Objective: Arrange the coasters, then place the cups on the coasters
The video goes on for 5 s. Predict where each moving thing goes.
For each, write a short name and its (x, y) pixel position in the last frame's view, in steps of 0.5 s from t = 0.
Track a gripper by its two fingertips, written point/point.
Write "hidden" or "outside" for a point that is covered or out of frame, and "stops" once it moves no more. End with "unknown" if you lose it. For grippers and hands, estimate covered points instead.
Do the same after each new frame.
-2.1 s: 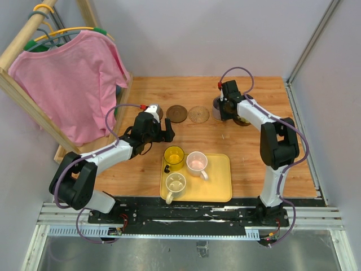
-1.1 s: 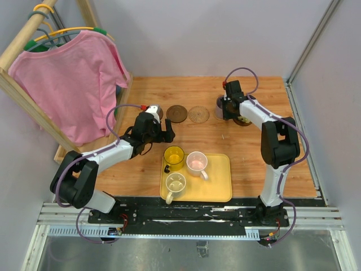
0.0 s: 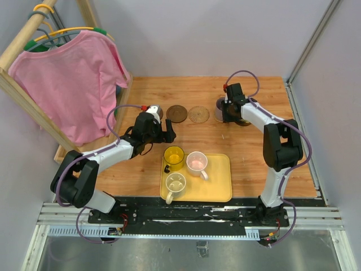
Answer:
pale pink mug: (197, 164) (197, 164) (197, 164) (197, 164) (197, 164) (197, 164) (197, 164) (197, 164) (195, 163) (193, 147) (191, 127)
robot's left gripper: (159, 134)/(175, 135) (159, 134)/(175, 135) (159, 134)/(176, 135) (160, 134)/(176, 135) (160, 134)/(176, 135) (159, 133)/(175, 134) (159, 135)/(175, 136) (159, 138)/(175, 140) (158, 141)/(174, 142) (157, 138)/(173, 139) (150, 133)/(168, 133)
robot's right gripper: (224, 121)/(228, 121) (222, 123)/(229, 123) (220, 124)/(227, 123) (219, 125)/(230, 123) (216, 125)/(229, 123) (206, 153)/(223, 148) (200, 169)/(216, 162) (196, 178)/(208, 171) (201, 176)/(203, 175) (205, 174)/(207, 172) (197, 141)/(200, 140)

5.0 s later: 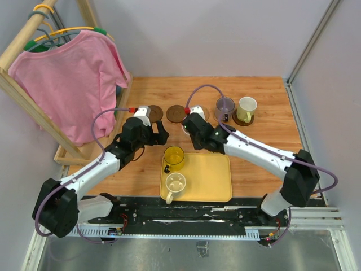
pale pink mug: (191, 127) (199, 111) (201, 107) stops
robot's left gripper: (151, 133)/(168, 133) (147, 133)/(165, 134) (147, 136)/(165, 136) (148, 136)/(166, 137) (148, 137)/(166, 137) (148, 137)/(166, 138) (151, 135)/(168, 136) (157, 147)/(174, 152) (158, 160)/(175, 165) (160, 165)/(172, 168) (167, 167)/(171, 169)
robot's right gripper: (197, 142)/(200, 141) (201, 123)/(204, 123) (202, 120)/(205, 120) (202, 120)/(204, 119) (202, 121)/(204, 120) (198, 120)/(206, 119) (200, 119)/(213, 117) (206, 125)/(221, 124) (209, 126)/(224, 124) (206, 127)/(222, 126) (206, 127)/(221, 125)

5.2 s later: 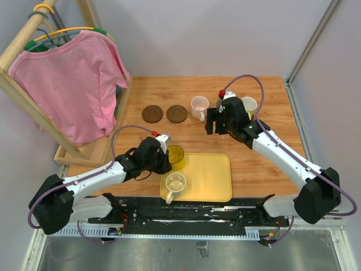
yellow glass mug: (174, 158) (174, 152) (174, 118) (172, 105) (175, 107) stops
robot's left gripper: (170, 168)/(171, 169) (168, 161)/(171, 162) (170, 128)/(173, 128) (169, 114)/(171, 114) (173, 115)/(175, 115) (173, 116)/(176, 116) (174, 116)/(176, 116) (170, 116)/(180, 116) (169, 116)/(180, 116) (173, 119)/(184, 119) (167, 120)/(183, 121)

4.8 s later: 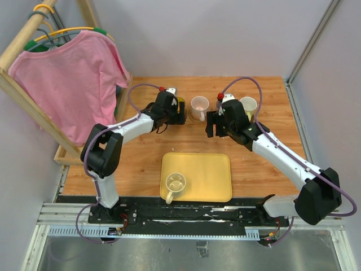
cream mug: (175, 186) (175, 186) (175, 186) (175, 186) (175, 186) (175, 186) (175, 185) (176, 184) (166, 157) (153, 127) (153, 114)
robot's left gripper: (171, 119)/(185, 120) (160, 126)/(177, 128) (163, 148)/(178, 157) (165, 168)/(181, 177) (162, 179)/(179, 186) (159, 188)/(177, 195) (167, 191)/(175, 194) (171, 192)/(173, 193) (171, 173)/(173, 174) (151, 137)/(154, 137) (149, 117)/(151, 117)
robot's right gripper: (206, 130)/(222, 127) (207, 129)/(222, 127) (216, 126)/(234, 126) (233, 127)/(252, 130) (234, 135)/(254, 138) (234, 141)/(254, 144) (235, 144)/(255, 146) (234, 145)/(254, 148) (234, 146)/(253, 149) (233, 146)/(252, 148) (235, 135)/(256, 137)

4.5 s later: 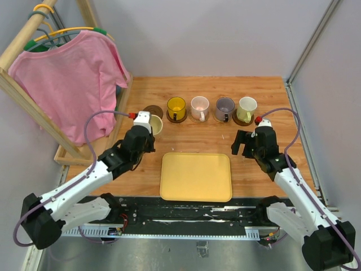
cream mug: (153, 127) (153, 114) (152, 106) (150, 106) stops
robot's left gripper: (151, 137)/(154, 138) (149, 117)/(151, 117) (152, 113)/(154, 113) (150, 114)/(152, 114) (150, 115)/(152, 114) (150, 116)/(152, 116) (146, 116)/(155, 115) (143, 119)/(153, 118) (141, 122)/(150, 121) (139, 121)/(154, 119) (132, 119)/(150, 117)
robot's right gripper: (233, 146)/(252, 148) (235, 135)/(256, 137) (234, 133)/(254, 135) (232, 134)/(252, 135) (231, 134)/(251, 136) (230, 135)/(250, 136) (230, 135)/(249, 136) (229, 135)/(248, 136) (228, 135)/(248, 136) (230, 134)/(250, 135) (258, 126)/(279, 134)

